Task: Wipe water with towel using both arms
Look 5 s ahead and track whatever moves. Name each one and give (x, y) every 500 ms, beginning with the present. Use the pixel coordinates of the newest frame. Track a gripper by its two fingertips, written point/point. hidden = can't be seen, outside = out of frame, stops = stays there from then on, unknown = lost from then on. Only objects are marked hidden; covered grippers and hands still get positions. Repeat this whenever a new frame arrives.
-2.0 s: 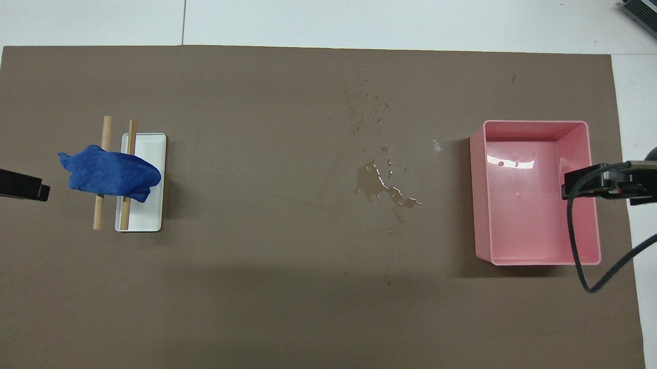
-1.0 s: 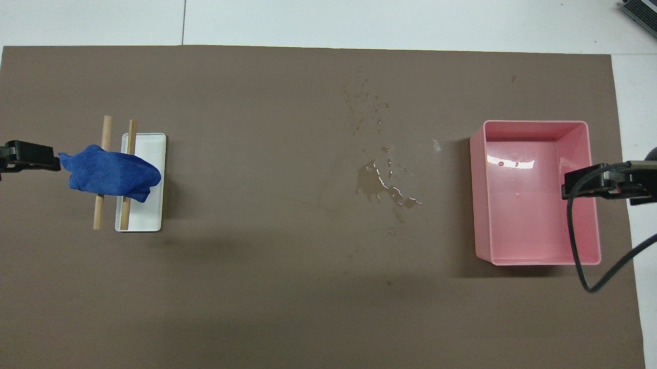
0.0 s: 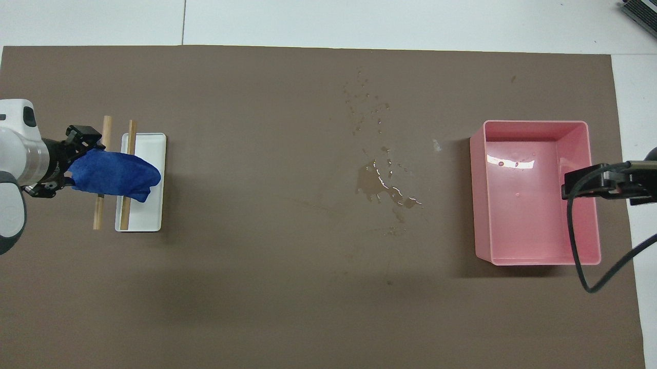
blue towel: (114, 173) (117, 174) (119, 175) (111, 165) (125, 157) (163, 165) (206, 166) (260, 151) (287, 151) (293, 157) (297, 163)
robot's left gripper: (97, 145)/(70, 179) (99, 147)/(76, 176) (91, 157)/(85, 164) (80, 145)/(73, 151) (123, 125)/(117, 132) (157, 152)/(152, 160) (206, 144)/(202, 154) (246, 132)/(245, 142) (266, 140)/(265, 151) (282, 148)/(280, 159) (288, 156)/(286, 167)
robot's right gripper: (629, 198)/(566, 193) (629, 198)/(566, 193) (629, 198)/(566, 193) (629, 198)/(566, 193) (629, 198)/(566, 193) (625, 203)/(563, 197) (518, 220)/(473, 183) (372, 223)/(352, 166) (329, 190)/(331, 133) (301, 185)/(313, 134) (295, 178)/(302, 148)

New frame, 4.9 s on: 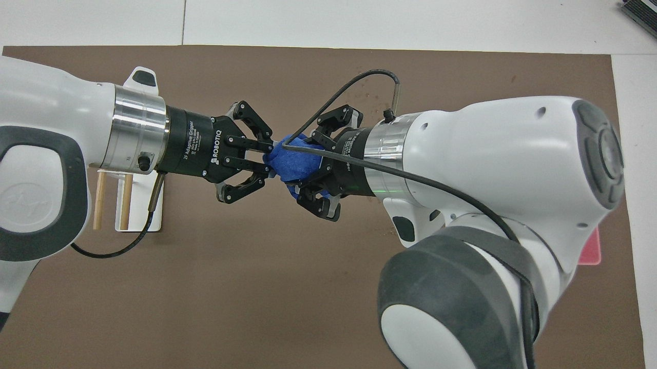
blue towel: (298, 163) (296, 163) (294, 165) (306, 181) (337, 212) (364, 151) (370, 143) (377, 169) (382, 176) (388, 178) (395, 178)
robot's left gripper: (289, 155)/(287, 167) (284, 156)/(283, 167) (278, 150)/(273, 176) (245, 118)/(228, 176) (157, 80)/(138, 130) (124, 103)/(88, 134) (116, 151)/(68, 159) (101, 165)/(48, 164) (102, 172)/(48, 170) (92, 177)/(34, 173) (85, 176)/(26, 172)
robot's right gripper: (293, 183)/(303, 146) (296, 172)/(300, 152) (298, 170)/(300, 156) (313, 191)/(312, 179) (359, 219)/(354, 210) (365, 162)/(358, 157) (370, 153)/(363, 150) (379, 183)/(372, 181) (388, 193)/(381, 190) (398, 193)/(391, 190) (405, 193)/(398, 190)

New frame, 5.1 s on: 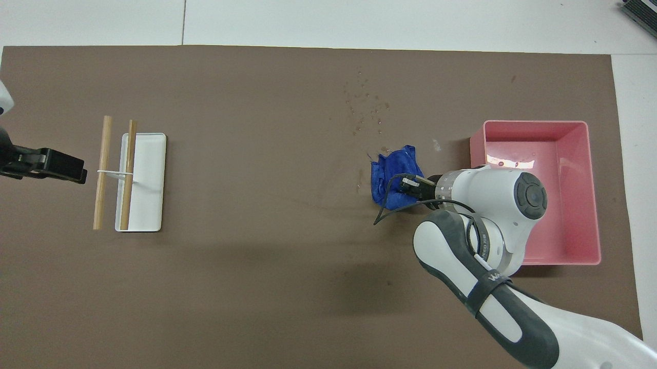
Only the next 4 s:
blue towel: (396, 178) (402, 183) (423, 186) (477, 183) (535, 182) (529, 190) (514, 194) stops
robot's right gripper: (405, 193)/(398, 190) (409, 195)/(402, 191) (419, 194)/(412, 190) (470, 194)/(460, 190) (555, 193)/(546, 191) (534, 195)/(518, 191) (572, 185)/(530, 179) (611, 171)/(553, 166) (626, 180)/(564, 172)

